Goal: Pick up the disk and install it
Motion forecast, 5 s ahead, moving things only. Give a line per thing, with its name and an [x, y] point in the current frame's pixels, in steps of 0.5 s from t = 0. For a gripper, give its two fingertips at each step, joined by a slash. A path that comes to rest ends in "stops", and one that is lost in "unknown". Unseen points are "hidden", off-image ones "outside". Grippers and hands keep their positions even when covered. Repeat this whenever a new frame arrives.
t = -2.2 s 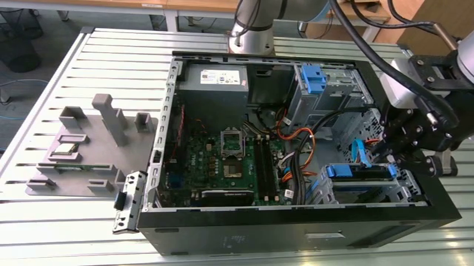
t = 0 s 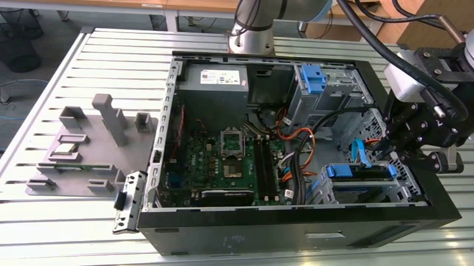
gripper: [384, 147]/[387, 156] [384, 147]/[387, 156] [384, 147]/[387, 156] [384, 147]/[388, 155] [385, 147]/[389, 155] [386, 147]/[389, 155] [387, 147]/[390, 155] [388, 147]/[392, 155] [390, 145]/[393, 154] [390, 141]/[393, 149] [388, 136]/[391, 143]

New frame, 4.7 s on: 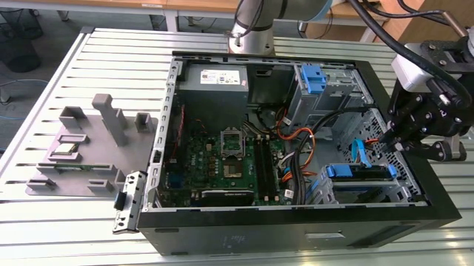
gripper: [389, 139]/[392, 147] [388, 134]/[391, 141] [390, 131]/[393, 138] [392, 130]/[395, 137] [393, 130]/[397, 137] [395, 130]/[399, 138] [395, 132]/[399, 139] [395, 132]/[399, 139] [394, 128]/[401, 143] [397, 129]/[404, 144] [398, 129]/[404, 144]

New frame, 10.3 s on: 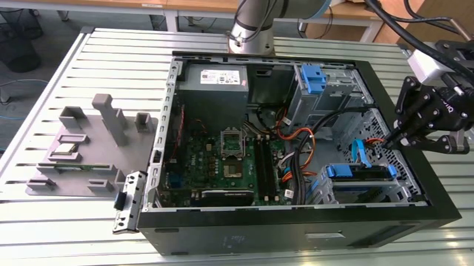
gripper: [396, 137]/[398, 141] [391, 138]/[393, 142] [390, 138]/[392, 142] [390, 138]/[392, 142] [390, 139]/[392, 143] [389, 140]/[391, 145] [388, 141]/[390, 145] [389, 143]/[391, 148] [391, 148]/[393, 152] [392, 151]/[394, 155] [391, 152]/[393, 157]

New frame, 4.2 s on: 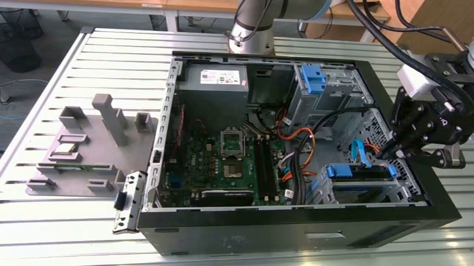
gripper: [392, 149]/[394, 154] [392, 151]/[394, 156] [391, 153]/[393, 157] [392, 156]/[394, 160] [392, 158]/[394, 162] [391, 159]/[393, 164] [390, 160]/[392, 164] [389, 160]/[391, 165] stops

